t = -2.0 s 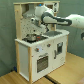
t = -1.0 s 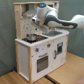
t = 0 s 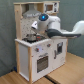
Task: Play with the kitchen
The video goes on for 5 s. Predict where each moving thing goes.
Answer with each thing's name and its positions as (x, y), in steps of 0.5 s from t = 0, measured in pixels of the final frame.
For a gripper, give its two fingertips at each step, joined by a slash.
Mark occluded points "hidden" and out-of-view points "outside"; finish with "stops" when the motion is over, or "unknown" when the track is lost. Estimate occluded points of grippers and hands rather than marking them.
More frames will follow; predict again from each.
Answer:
gripper: (37, 33)/(44, 37) (36, 33)/(44, 37) (35, 34)/(43, 37) (33, 36)/(42, 38) (31, 39)/(39, 40) (28, 42)/(36, 42) (26, 43)/(34, 43) (25, 45)/(33, 44) (25, 46)/(32, 45) (25, 47)/(32, 46) (26, 47)/(33, 46)

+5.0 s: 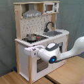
gripper: (26, 47)/(33, 46) (28, 47)/(34, 46) (29, 47)/(36, 45) (31, 47)/(37, 45) (33, 48)/(38, 46) (35, 49)/(40, 46) (36, 51)/(40, 48) (34, 52)/(39, 49) (33, 52)/(38, 50) (36, 50)/(36, 50) (37, 50)/(37, 50)

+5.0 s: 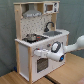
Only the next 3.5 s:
gripper: (37, 50)/(37, 50) (37, 50)/(37, 50) (37, 50)/(37, 50) (37, 50)/(37, 50) (36, 50)/(36, 50) (36, 51)/(36, 51) (35, 49)/(38, 53) (35, 50)/(39, 53)

